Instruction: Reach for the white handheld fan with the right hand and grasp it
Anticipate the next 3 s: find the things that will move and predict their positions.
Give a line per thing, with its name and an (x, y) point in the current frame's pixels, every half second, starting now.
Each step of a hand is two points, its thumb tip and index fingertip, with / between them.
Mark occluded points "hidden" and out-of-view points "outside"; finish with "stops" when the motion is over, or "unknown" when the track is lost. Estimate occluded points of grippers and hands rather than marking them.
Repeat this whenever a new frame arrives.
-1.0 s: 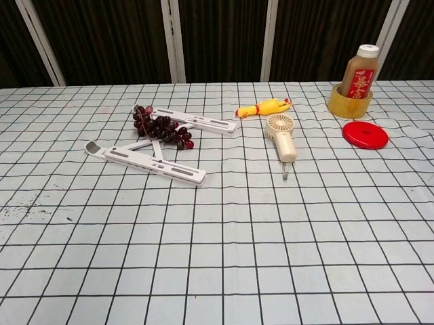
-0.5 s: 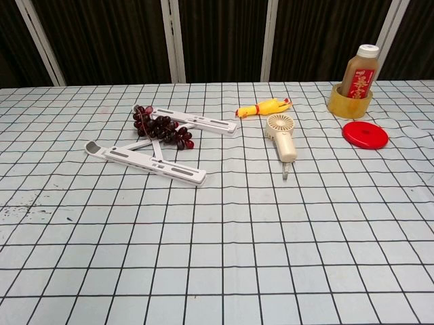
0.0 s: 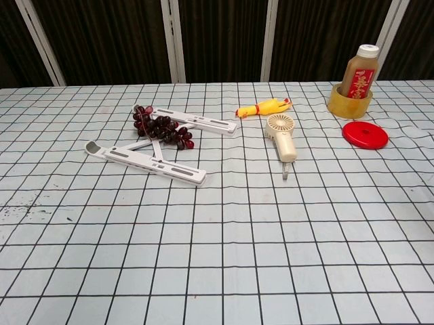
right hand: outside (344, 132)/(311, 105) (311, 149)/(287, 126) (305, 152)/(283, 130) (303, 155)/(282, 133) (303, 160)/(281, 135) (301, 157)/(280, 135)

